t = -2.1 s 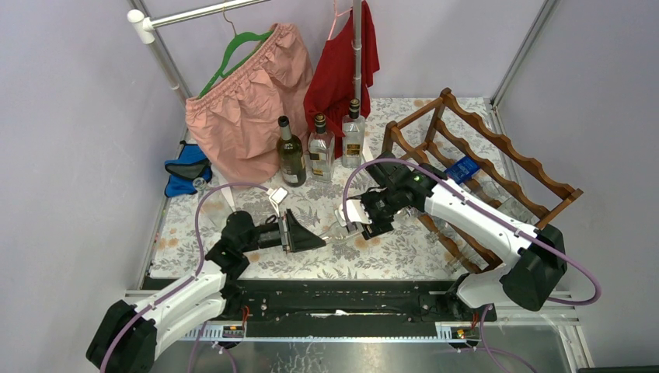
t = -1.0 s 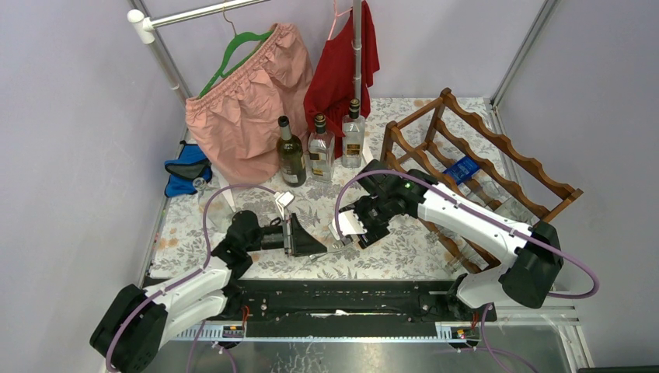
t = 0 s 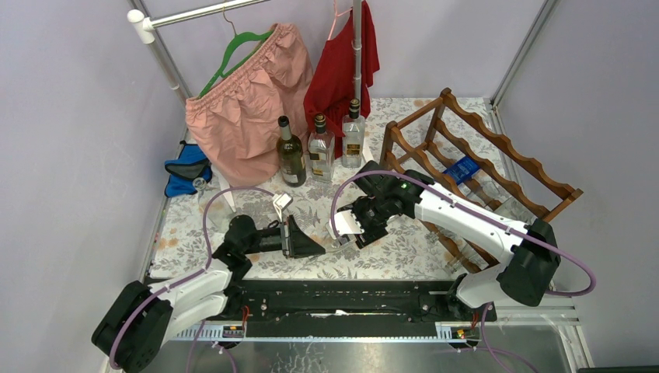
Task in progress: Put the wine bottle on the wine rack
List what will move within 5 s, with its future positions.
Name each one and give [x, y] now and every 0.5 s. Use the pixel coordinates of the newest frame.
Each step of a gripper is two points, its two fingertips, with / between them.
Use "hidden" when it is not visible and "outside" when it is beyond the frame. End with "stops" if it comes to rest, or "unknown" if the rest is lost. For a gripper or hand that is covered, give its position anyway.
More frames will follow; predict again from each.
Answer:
slim clear glass bottle: [359, 230] [359, 230] [357, 231] [355, 221] [363, 211] [366, 209] [369, 207] [373, 206] [385, 204] [399, 199] [408, 195]
robot's left gripper: [327, 254]/[328, 253] [328, 255]/[329, 254] [326, 258]/[327, 257] [328, 248]/[329, 247] [338, 238]/[340, 237] [342, 236]/[344, 235] [347, 232]/[350, 231] [351, 231]/[354, 230] [363, 230]/[365, 229] [374, 221]/[378, 219] [384, 212]/[387, 210]
robot's right gripper: [363, 238]/[353, 220] [363, 238]/[352, 220] [362, 241]/[348, 211] [355, 207]/[350, 171] [395, 164]/[415, 135] [421, 166]/[436, 153] [422, 166]/[427, 163] [422, 168]/[426, 164] [419, 176]/[423, 172] stops

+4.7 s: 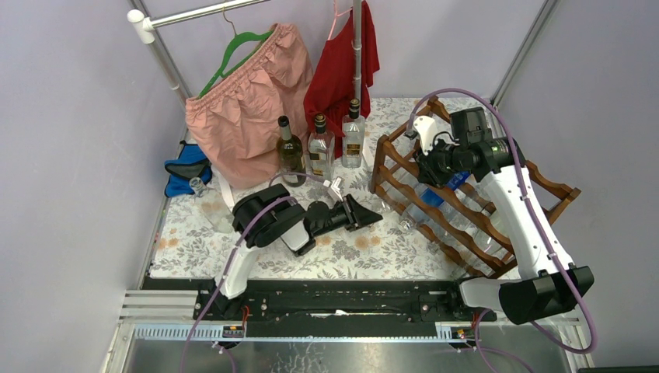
slim clear glass bottle: [406, 197] [411, 193] [416, 189] [421, 186] [421, 185] [423, 182] [426, 179] stops
robot's left gripper: [380, 217]/[383, 215] [387, 208]/[390, 206] [394, 202]/[397, 200] [395, 203]/[398, 200] [395, 202]/[398, 199] [395, 197]/[398, 194] stops

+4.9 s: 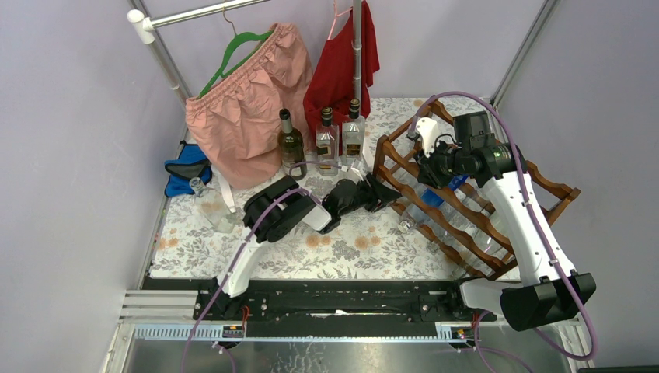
robot's left gripper: [397, 198]/[401, 194] [400, 197]/[404, 194] [398, 195]/[404, 194] [393, 194]/[405, 193] [389, 193]/[402, 192] [386, 193]/[398, 192] [385, 196]/[395, 194] [382, 191]/[394, 190] [377, 206]/[380, 206] [383, 211]/[385, 211] [388, 208]/[391, 208]

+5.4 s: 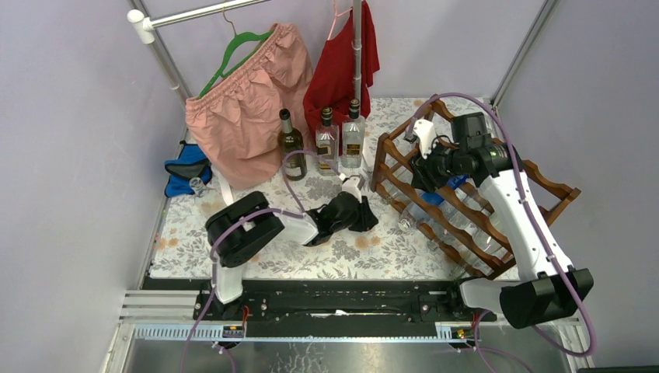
robot's left gripper: [374, 221]/[380, 222] [358, 208]/[378, 218] [319, 166]/[345, 176] [294, 158]/[323, 167] [226, 164]/[263, 166] [262, 153]/[296, 158] [268, 141]/[299, 144] [203, 167]/[238, 161] [183, 186]/[217, 176] [191, 182]/[213, 174] [201, 180]/[212, 176]
robot's right gripper: [411, 185]/[420, 173] [400, 176]/[417, 151] [403, 197]/[415, 163] [401, 226]/[405, 191] [402, 229]/[405, 194] [401, 225]/[407, 191] stops

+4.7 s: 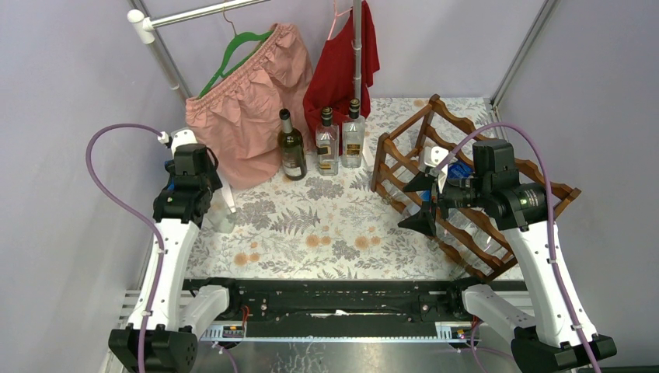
clear glass wine bottle: [212, 207] [231, 207] [285, 211] [321, 218] [345, 224] [348, 223] [355, 224] [366, 240] [368, 250] stops
robot's left gripper: [196, 181]/[211, 175] [210, 181]/[221, 178] [266, 181]/[273, 182] [320, 192]/[325, 195] [329, 189]/[335, 191] [332, 186]/[337, 188] [329, 194]/[341, 199] [330, 234]/[336, 238] [332, 259]/[339, 257] [332, 274]/[337, 273] [334, 274]/[337, 274]
robot's right gripper: [398, 223]/[403, 190] [398, 223]/[403, 190] [396, 227]/[399, 195] [366, 229]/[364, 197] [352, 238]/[354, 210] [353, 247]/[354, 223] [359, 246]/[359, 228] [381, 256]/[376, 236] [378, 256]/[370, 237] stops

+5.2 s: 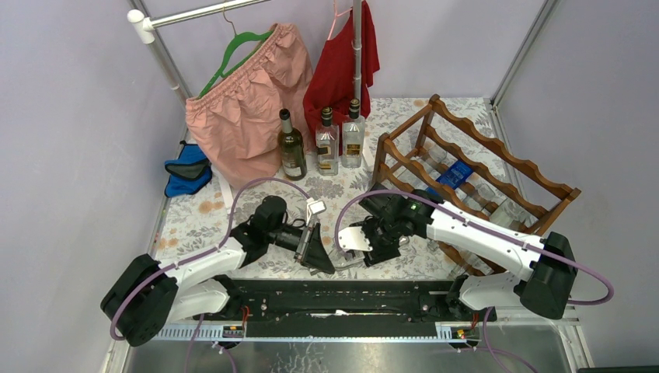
clear glass wine bottle: [368, 252] [368, 254] [369, 254] [369, 254] [369, 254] [369, 254] [368, 254] [368, 254] [368, 254] [366, 257] [362, 240]
robot's right gripper: [378, 258]/[369, 239] [379, 260]/[370, 241] [379, 261]/[370, 242] [380, 260]/[371, 241] [380, 261]/[372, 241] [381, 262]/[373, 242] [379, 264]/[372, 244] [379, 264]/[371, 245] [379, 265]/[371, 245] [368, 263]/[358, 231] [371, 235]/[364, 200]

